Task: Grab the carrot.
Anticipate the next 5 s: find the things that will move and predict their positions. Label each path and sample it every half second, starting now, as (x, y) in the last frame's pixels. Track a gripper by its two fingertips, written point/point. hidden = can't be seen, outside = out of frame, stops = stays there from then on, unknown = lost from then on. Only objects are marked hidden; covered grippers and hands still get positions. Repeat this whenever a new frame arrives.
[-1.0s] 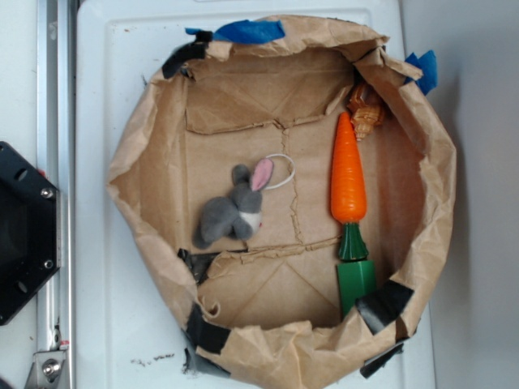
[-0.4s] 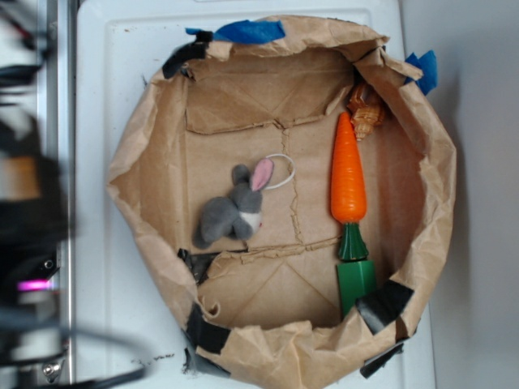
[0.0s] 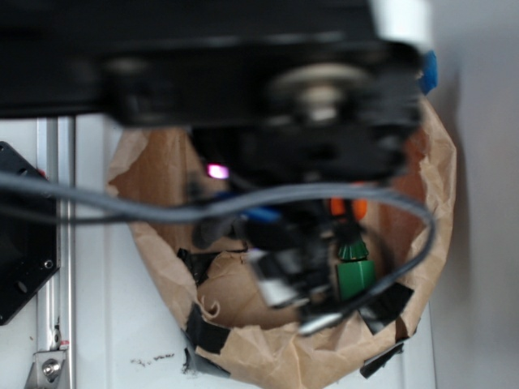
orange toy carrot: (348, 191) (348, 191) (348, 191) (348, 191) (348, 191) (348, 191) (348, 191) (350, 191) (354, 190) (356, 189) (336, 193)
robot's right gripper: (218, 159)/(260, 259) (259, 182)/(334, 255) (250, 181)/(321, 247) (243, 175)/(306, 220) (281, 168)/(348, 210) (281, 167)/(347, 210) (296, 176)/(362, 215) (312, 182)/(376, 221) (328, 181)/(389, 217) (340, 190)/(388, 221) (337, 187)/(379, 224)

